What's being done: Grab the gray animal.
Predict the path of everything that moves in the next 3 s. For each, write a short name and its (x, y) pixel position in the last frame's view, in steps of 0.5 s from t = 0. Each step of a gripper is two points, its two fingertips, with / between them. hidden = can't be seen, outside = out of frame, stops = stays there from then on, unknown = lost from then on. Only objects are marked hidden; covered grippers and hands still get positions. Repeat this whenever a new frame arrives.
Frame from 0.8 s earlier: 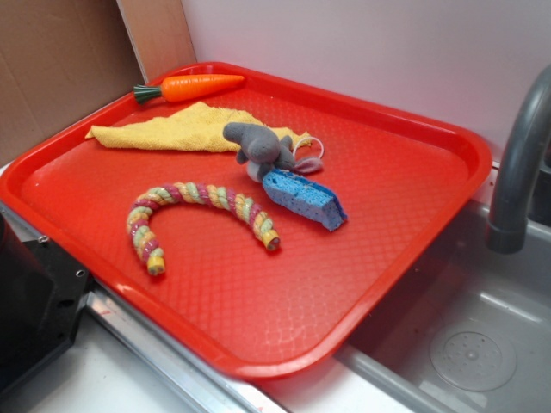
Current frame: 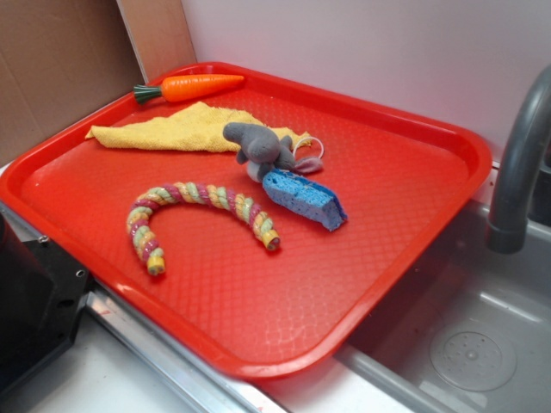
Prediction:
gray plush bunny: (269, 151) (269, 151) (269, 151) (269, 151) (259, 140) (248, 127) (241, 119)
robot's right gripper: outside (68, 35)/(154, 2) (161, 79)/(232, 42) (220, 142)/(286, 119) (241, 166)/(299, 152) (240, 150)/(279, 145) (192, 80)/(229, 81)

